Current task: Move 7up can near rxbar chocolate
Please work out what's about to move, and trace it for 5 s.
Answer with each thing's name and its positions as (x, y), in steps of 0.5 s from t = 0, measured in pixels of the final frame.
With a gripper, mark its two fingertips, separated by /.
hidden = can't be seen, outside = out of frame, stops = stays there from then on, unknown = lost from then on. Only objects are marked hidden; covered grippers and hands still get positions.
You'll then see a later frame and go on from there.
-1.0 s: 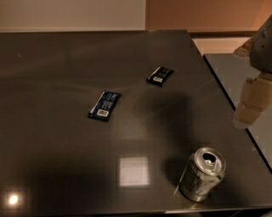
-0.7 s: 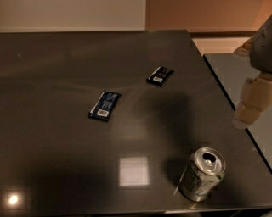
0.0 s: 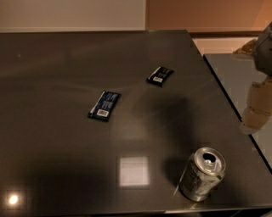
silver and green 7up can: (202, 175) (202, 175) (202, 175) (202, 175) (202, 175) (201, 174) (200, 173) (200, 155) (200, 125) (194, 92) (186, 65)
robot gripper: (232, 56)/(246, 131) (227, 71)/(256, 153) (209, 95)/(255, 180) (197, 108)/(248, 195) (188, 117)/(246, 209) (184, 128)/(235, 209) (185, 148)/(210, 188) (188, 133)/(208, 168) (190, 103)/(202, 134) (186, 70)/(194, 99) (181, 45)/(183, 69)

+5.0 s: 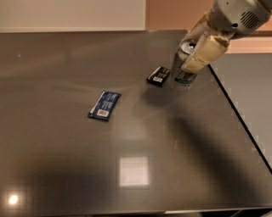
silver and green 7up can: (186, 65) (184, 63) (185, 57) (186, 54) (185, 55) (185, 57) (184, 59) (183, 62) (181, 65) (180, 68) (180, 70)
robot gripper: (181, 45)/(183, 69) (180, 43)/(181, 66) (181, 38)/(181, 59) (183, 36)/(182, 55) (182, 38)/(181, 56) (182, 40)/(180, 57) (181, 43)/(179, 59) (180, 46)/(178, 61) (178, 48)/(176, 64) (178, 51)/(176, 67) (178, 53)/(176, 69)

